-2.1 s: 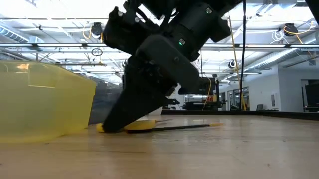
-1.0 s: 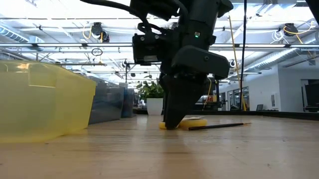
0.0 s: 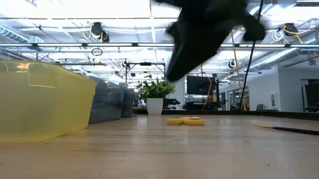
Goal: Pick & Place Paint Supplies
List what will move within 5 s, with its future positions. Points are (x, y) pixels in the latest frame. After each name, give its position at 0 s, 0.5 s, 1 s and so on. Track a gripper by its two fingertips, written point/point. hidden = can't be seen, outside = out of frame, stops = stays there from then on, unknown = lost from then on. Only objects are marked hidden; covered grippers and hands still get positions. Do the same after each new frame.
yellow-handled scissors: (186, 121) (185, 120) (185, 120) (187, 120) (189, 119) (210, 120) (210, 120) (210, 118) (207, 118) stops
thin black paintbrush with gold ferrule: (295, 130) (306, 130) (306, 129) (299, 127) stops
robot's left gripper: outside outside outside outside outside outside outside outside (161, 13)/outside (192, 86)/(204, 84) (193, 107)/(206, 112)
robot's right gripper: (171, 93)/(171, 93) (179, 93)/(178, 92) (184, 125)/(174, 118) (190, 132)/(189, 132) (186, 128)/(184, 127) (211, 85)/(211, 85) (245, 117)/(245, 117) (249, 124)/(249, 124) stops

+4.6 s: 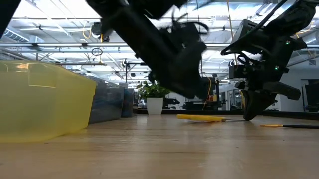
yellow-handled scissors: (207, 118) (207, 119) (207, 120) (207, 119) (210, 121) (216, 124) (217, 124) (226, 123) (235, 122) (223, 101) (204, 75)
thin black paintbrush with gold ferrule: (297, 127) (297, 127) (297, 127) (297, 127) (302, 127) (310, 128) hidden hidden hidden hidden hidden
robot's left gripper: (194, 96)/(207, 96) (190, 109)/(203, 113) (188, 123)/(200, 128) (187, 131)/(188, 131) (186, 122)/(188, 122) (180, 67)/(180, 67) (190, 82)/(191, 82) (188, 131)/(189, 132) (189, 133)/(189, 133) (191, 118)/(192, 119) (200, 35)/(203, 29)
robot's right gripper: (249, 125)/(249, 125) (249, 125)/(249, 125) (248, 125)/(248, 125) (248, 125)/(248, 125) (233, 110)/(233, 110) (224, 67)/(224, 67) (233, 95)/(233, 104) (258, 120)/(263, 135) (269, 132)/(269, 141) (266, 127)/(265, 128) (243, 87)/(242, 88)

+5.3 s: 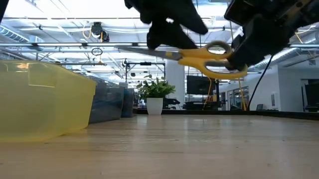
yellow-handled scissors: (193, 59) (169, 38) (146, 16) (89, 35) (89, 66) (93, 85) (95, 90) (98, 95) (100, 98) stops
black brush with silver ferrule: hidden hidden hidden hidden hidden hidden hidden hidden hidden (315, 137) (300, 138)
robot's left gripper: (197, 51)/(204, 34) (187, 68)/(195, 54) (156, 40)/(156, 39) (105, 51)/(106, 50) (106, 77)/(107, 76) (105, 84)/(114, 74) (107, 45)/(110, 27) (107, 26)/(106, 3) (109, 29)/(109, 8) (109, 36)/(111, 16) (109, 37)/(111, 17)
robot's right gripper: (227, 68)/(226, 69) (222, 54)/(221, 56) (221, 34)/(212, 46) (219, 32)/(209, 45) (213, 32)/(204, 44) (211, 29)/(203, 42) (211, 1)/(200, 20) outside outside outside outside

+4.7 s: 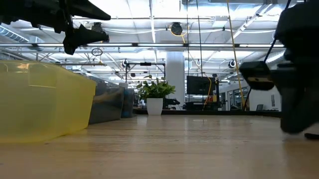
black brush with silver ferrule: (315, 137) (290, 139) (265, 141) (241, 140) (217, 134) (193, 128) (183, 125) stops
robot's left gripper: (109, 36)/(111, 16) (109, 37)/(111, 17) (109, 38)/(111, 18) (109, 39)/(110, 20) (109, 34)/(105, 9) (153, 77)/(160, 72) (153, 112)/(154, 112) (151, 115)/(151, 115) (150, 129)/(151, 129) (171, 113)/(171, 113) (165, 115)/(165, 115)
robot's right gripper: (293, 142)/(293, 142) outside outside (229, 155)/(229, 155) (199, 112)/(199, 112) outside (204, 7)/(204, 7) stops

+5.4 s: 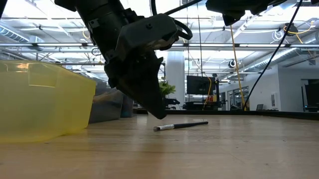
black brush with silver ferrule: (181, 126) (183, 126) (185, 127) (184, 117) (187, 110) (202, 124) (228, 128) (231, 129) (231, 130) (221, 129) (211, 127)
robot's left gripper: (164, 116)/(164, 116) (161, 129)/(162, 129) (166, 130)/(167, 130) (166, 105)/(166, 105) (162, 85)/(163, 85) (162, 85)/(163, 85) (167, 84)/(168, 83) stops
robot's right gripper: (204, 8)/(204, 8) (204, 8)/(204, 8) (206, 14)/(206, 14) (179, 98)/(179, 98) (206, 135)/(206, 135) (230, 144)/(230, 144) (294, 150)/(294, 150) (276, 123)/(276, 123) (282, 142)/(282, 142) (262, 118)/(262, 118) (249, 124)/(249, 124)

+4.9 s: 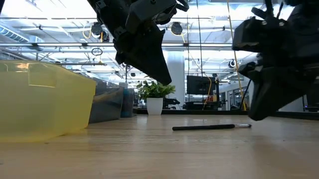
black brush with silver ferrule: (212, 127) (210, 127) (217, 126) (217, 126) (217, 126) (217, 126) (217, 126) (214, 118) (213, 114) (209, 104) (198, 78)
robot's left gripper: (169, 83)/(170, 82) (170, 82)/(171, 81) (170, 82)/(171, 81) (169, 82)/(171, 81) (169, 82)/(171, 81) (170, 82)/(171, 81) (170, 82)/(171, 81) (170, 82)/(171, 81) (182, 97)/(191, 94) (180, 117)/(192, 119) (191, 119)/(192, 119)
robot's right gripper: (252, 124)/(252, 124) (234, 123)/(234, 123) (240, 129)/(240, 129) (239, 128)/(239, 128) (253, 117)/(253, 117) (257, 125)/(257, 125) (256, 128)/(256, 128) (262, 141)/(262, 141) stops

